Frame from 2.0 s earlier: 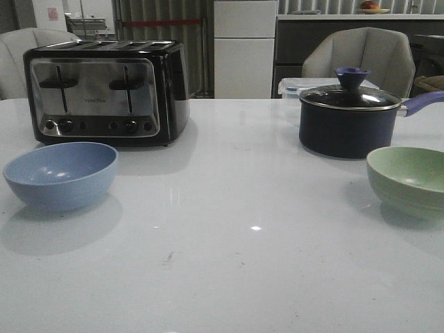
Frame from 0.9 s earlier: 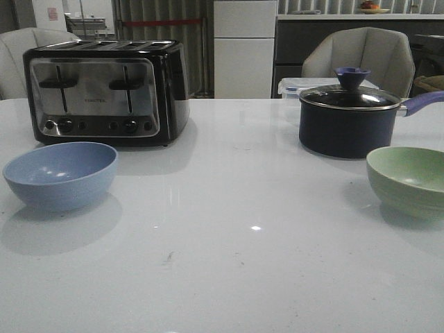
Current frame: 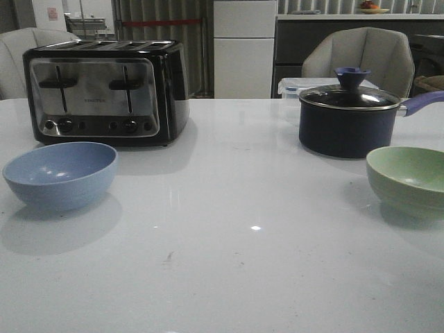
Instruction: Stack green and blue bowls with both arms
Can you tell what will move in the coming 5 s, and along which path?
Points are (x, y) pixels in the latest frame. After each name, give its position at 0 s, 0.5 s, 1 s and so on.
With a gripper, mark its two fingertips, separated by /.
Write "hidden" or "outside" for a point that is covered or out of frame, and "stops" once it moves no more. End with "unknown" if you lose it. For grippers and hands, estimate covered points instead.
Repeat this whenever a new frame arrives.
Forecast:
green bowl: (414, 182) (414, 182) (414, 182) (414, 182) (414, 182) (404, 175) (361, 140) (243, 178) (214, 207) stops
robot's right gripper: outside outside outside outside outside outside (403, 140)/(418, 139) (270, 182)/(283, 181) (247, 202)/(272, 200) (267, 114)/(295, 110) outside

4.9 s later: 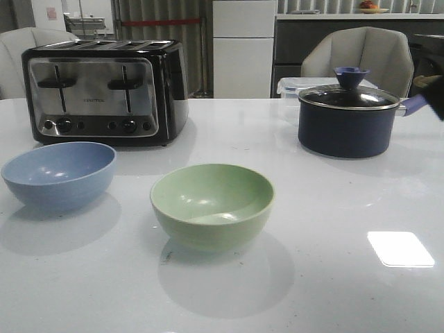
blue bowl: (61, 176) (61, 176) (61, 176) (66, 169) (92, 138) (117, 106) (203, 111) (218, 156) (211, 184) stops
robot's left gripper: outside outside outside/(15, 141) outside/(39, 181) (23, 178)/(33, 177) (59, 94)/(68, 94) (169, 100)/(177, 101) (185, 149)/(193, 151) (180, 158)/(190, 161) (171, 142)/(199, 150) (91, 11)/(125, 10)
robot's right gripper: (429, 109)/outside outside outside stops

